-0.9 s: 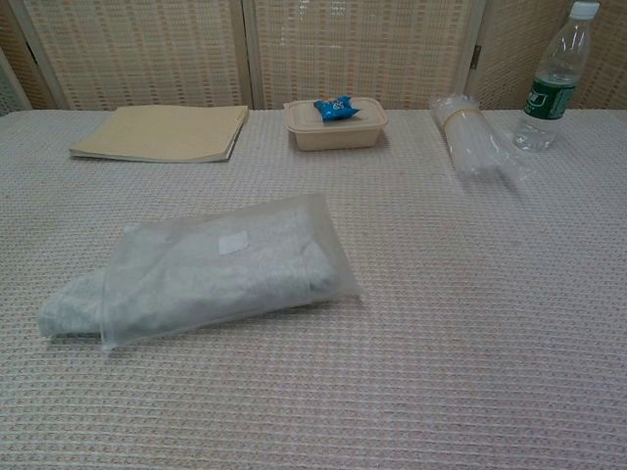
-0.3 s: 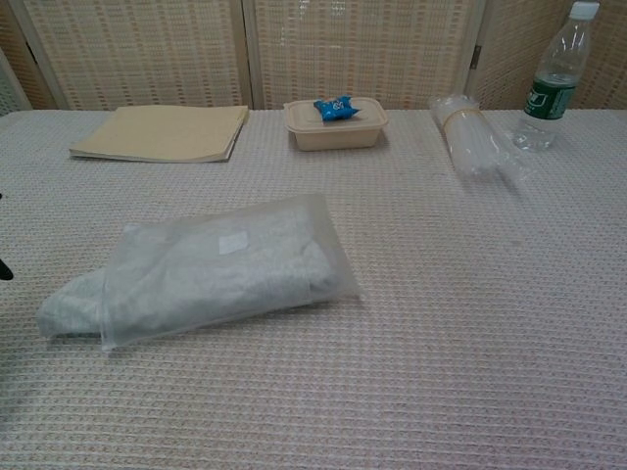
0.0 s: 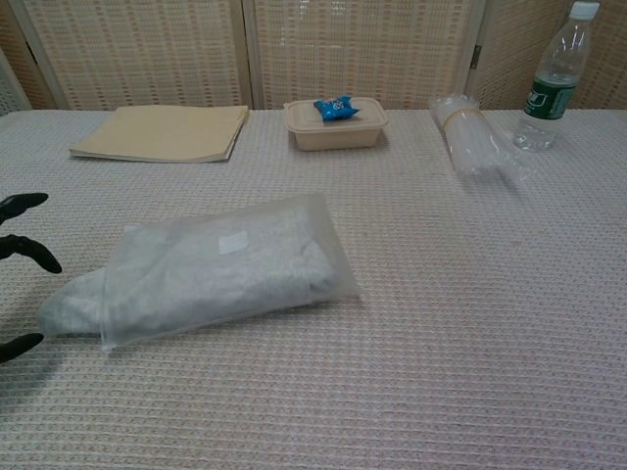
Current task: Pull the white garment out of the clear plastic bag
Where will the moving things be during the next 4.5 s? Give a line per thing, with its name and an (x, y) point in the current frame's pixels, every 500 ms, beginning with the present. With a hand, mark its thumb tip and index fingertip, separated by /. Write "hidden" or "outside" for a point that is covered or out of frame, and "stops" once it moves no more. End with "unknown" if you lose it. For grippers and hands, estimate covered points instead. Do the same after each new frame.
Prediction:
white folded garment: (201, 275) (201, 275) (210, 274) (216, 275) (214, 274) (214, 272) (215, 272) (215, 271) (204, 273) (146, 269)
clear plastic bag: (225, 268) (225, 268) (230, 268) (234, 270) (235, 268) (235, 267) (235, 267) (235, 266) (263, 259) (375, 248)
left hand: (42, 337)/(60, 271) (68, 340)/(77, 283) (88, 330)/(92, 294) (99, 337)/(103, 304) (95, 325)/(97, 294) (95, 320)/(97, 289) (96, 318)/(98, 288) (96, 317)/(98, 287) (77, 297)/(77, 270) outside
right hand: outside outside outside (568, 340)/(526, 253) (449, 308)/(438, 265) (387, 287)/(391, 267) (363, 285)/(371, 269) (359, 274)/(367, 265) (391, 259)/(399, 253) (505, 234)/(513, 227)

